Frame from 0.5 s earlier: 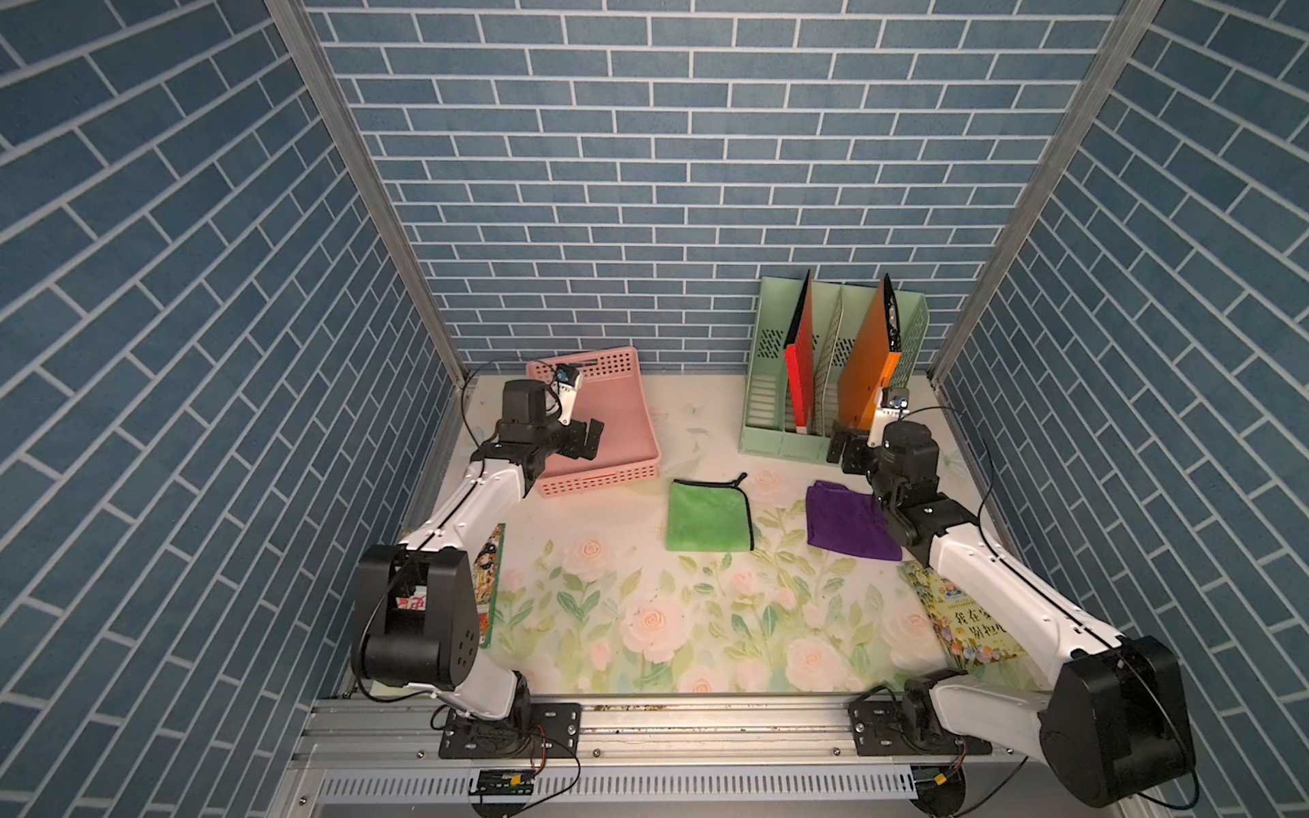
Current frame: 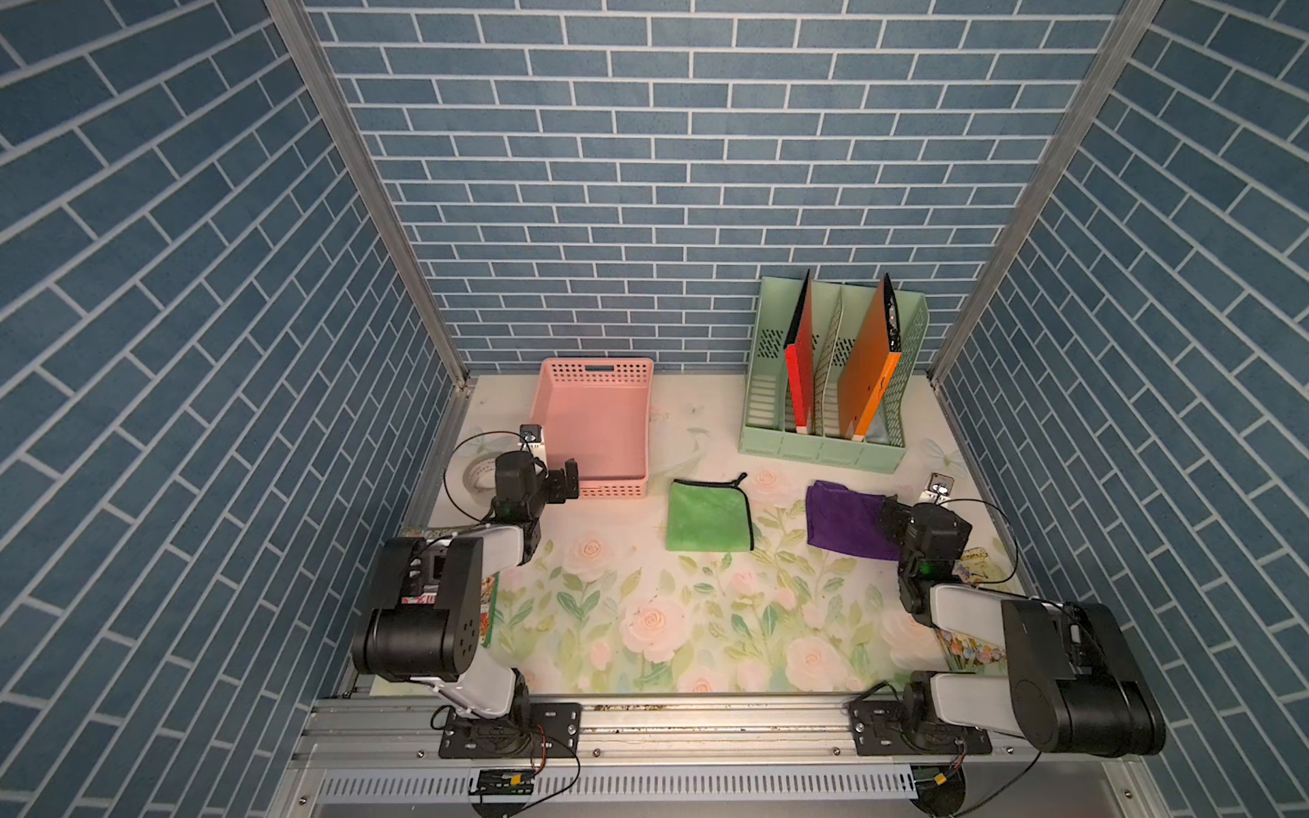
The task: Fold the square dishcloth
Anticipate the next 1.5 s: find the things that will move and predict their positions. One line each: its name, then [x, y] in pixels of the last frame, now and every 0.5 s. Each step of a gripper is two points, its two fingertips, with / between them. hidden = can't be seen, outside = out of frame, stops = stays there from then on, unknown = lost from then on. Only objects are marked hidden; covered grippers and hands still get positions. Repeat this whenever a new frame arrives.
robot's left gripper: [524, 463]/[571, 463] [510, 498]/[560, 496] [507, 475]/[558, 472] [506, 475]/[558, 472]
robot's right gripper: [897, 499]/[951, 516] [869, 503]/[923, 506] [865, 475]/[917, 476] [864, 475]/[916, 477]

